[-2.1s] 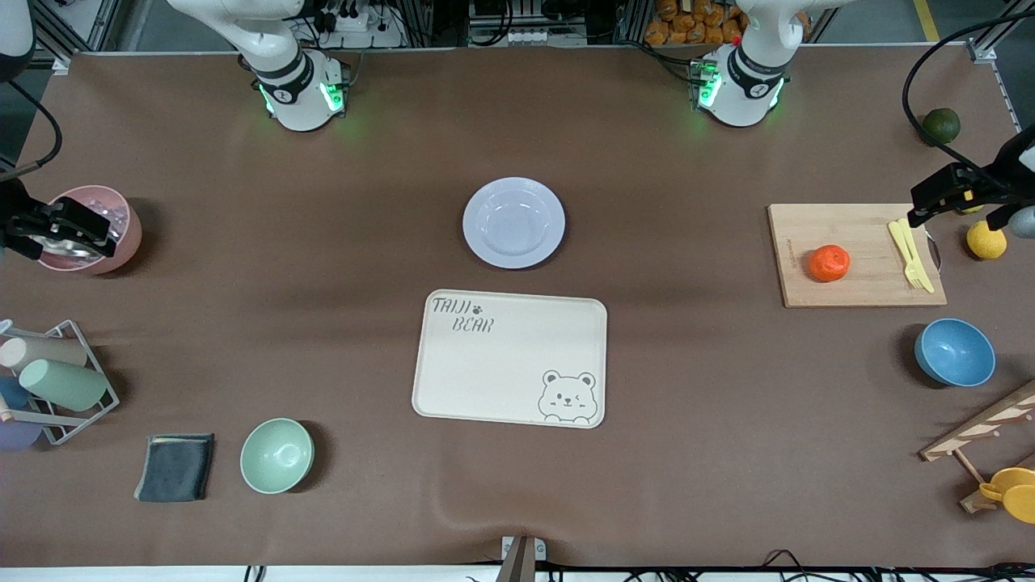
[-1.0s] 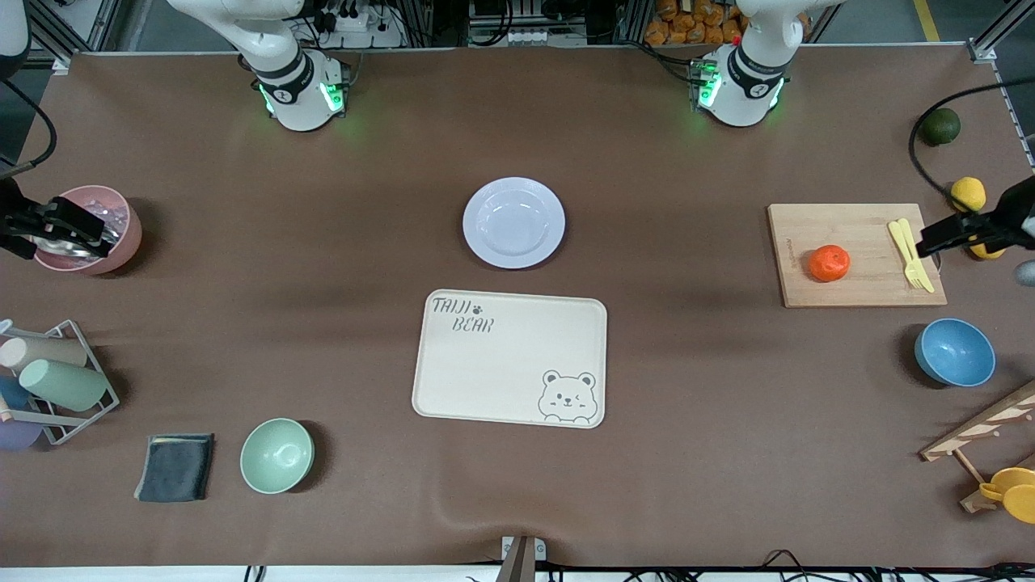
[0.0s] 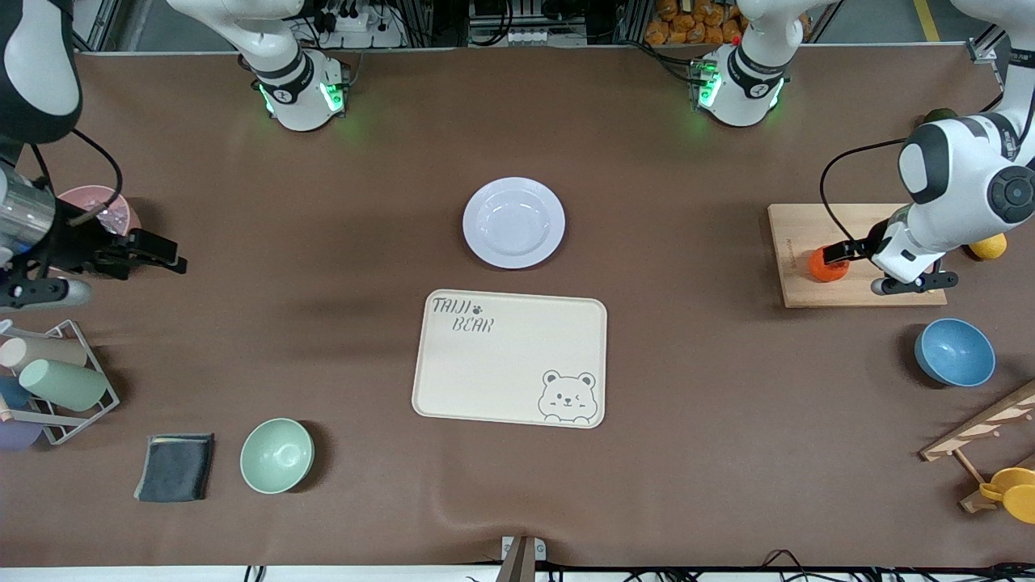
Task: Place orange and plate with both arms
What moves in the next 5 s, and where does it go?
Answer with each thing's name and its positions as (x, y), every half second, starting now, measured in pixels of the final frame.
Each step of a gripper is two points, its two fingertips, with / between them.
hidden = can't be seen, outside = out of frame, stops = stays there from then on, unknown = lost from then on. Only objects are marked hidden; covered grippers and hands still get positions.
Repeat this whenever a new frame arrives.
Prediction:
orange fruit: (830, 262) (829, 262) (828, 264) (830, 266) (809, 266) (702, 256) (610, 233) hidden hidden hidden hidden
robot's left gripper: (828, 261)/(871, 256) (816, 271)/(857, 265) (811, 268)/(851, 262) (814, 269)/(843, 265) (797, 272)/(831, 269) (679, 259)/(714, 256) (583, 238)/(619, 233) (516, 210)/(546, 197) (511, 209)/(538, 197) (508, 224)/(534, 211) (496, 243)/(531, 225)
robot's right gripper: (130, 274)/(183, 268) (181, 274)/(227, 267) (215, 266)/(256, 259) (266, 262)/(297, 256) (299, 272)/(324, 265) (334, 271)/(350, 261) (353, 269)/(366, 260) (386, 272)/(394, 259) (393, 274)/(402, 261) (401, 273)/(409, 262) (415, 268)/(424, 258)

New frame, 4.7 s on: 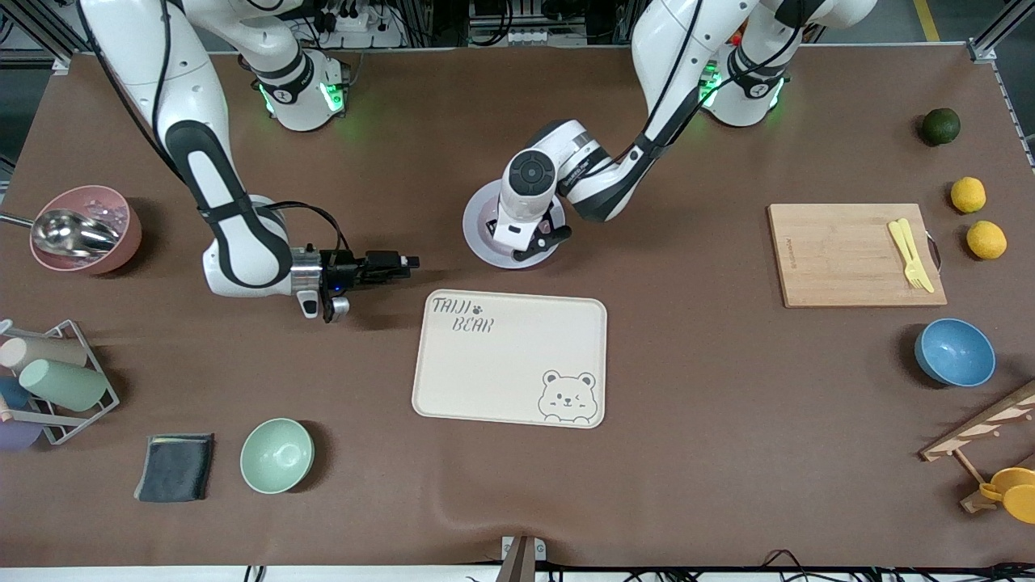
orange fruit: hidden hidden (516, 230) (516, 230) (516, 230) (516, 230) (523, 231) (531, 232) (534, 247) (535, 271) (533, 305)
white round plate: (514, 223) (514, 223) (514, 223) (514, 223) (514, 223) (514, 223) (515, 224) (516, 224) (517, 238) (520, 259) (520, 292)
robot's left gripper: (503, 230)/(528, 217) (501, 248)/(538, 230) (564, 284)/(607, 262) (685, 342)/(734, 320) (764, 319)/(820, 298) (835, 274)/(899, 263) (852, 236)/(919, 224) (849, 237)/(915, 226) (853, 236)/(920, 226) stops
robot's right gripper: (410, 271)/(418, 261) (416, 266)/(424, 257) (425, 258)/(434, 249) (447, 250)/(456, 241) (457, 250)/(465, 241) (460, 247)/(468, 240) (471, 242)/(479, 236) (478, 238)/(478, 238) (478, 245)/(479, 244) (483, 255)/(483, 255) (471, 298)/(471, 297)

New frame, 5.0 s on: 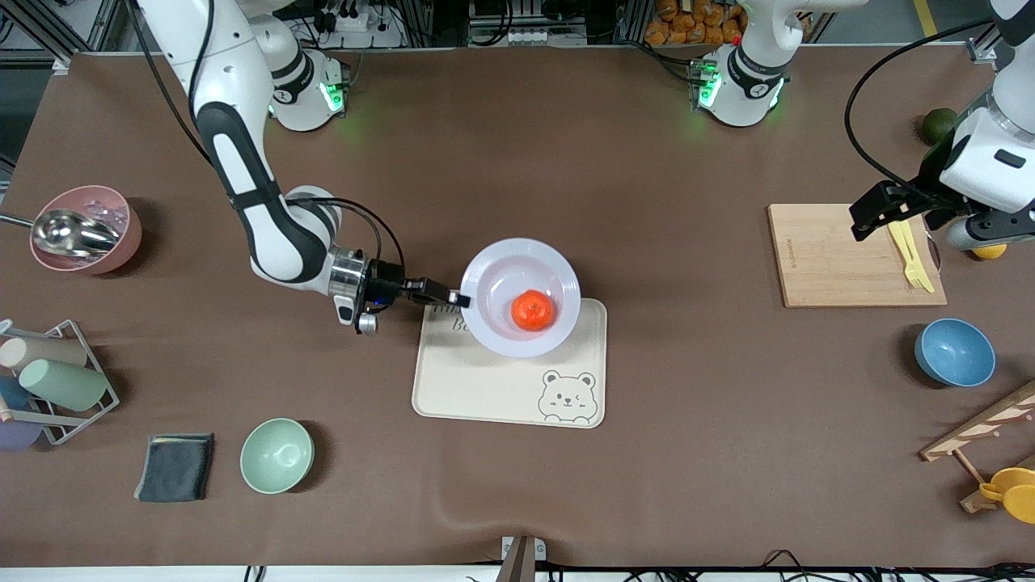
orange fruit: (532, 310) (539, 339) (536, 349) stops
white round plate: (519, 297) (526, 326) (524, 337) stops
robot's right gripper: (470, 302)/(471, 301) (480, 332)/(480, 332) (477, 342)/(478, 341) (473, 345)/(479, 340) (459, 350)/(465, 345) (447, 347)/(454, 344) (401, 335)/(411, 335) (295, 327)/(312, 325) (173, 310)/(209, 301) (39, 256)/(100, 242) outside/(51, 205)

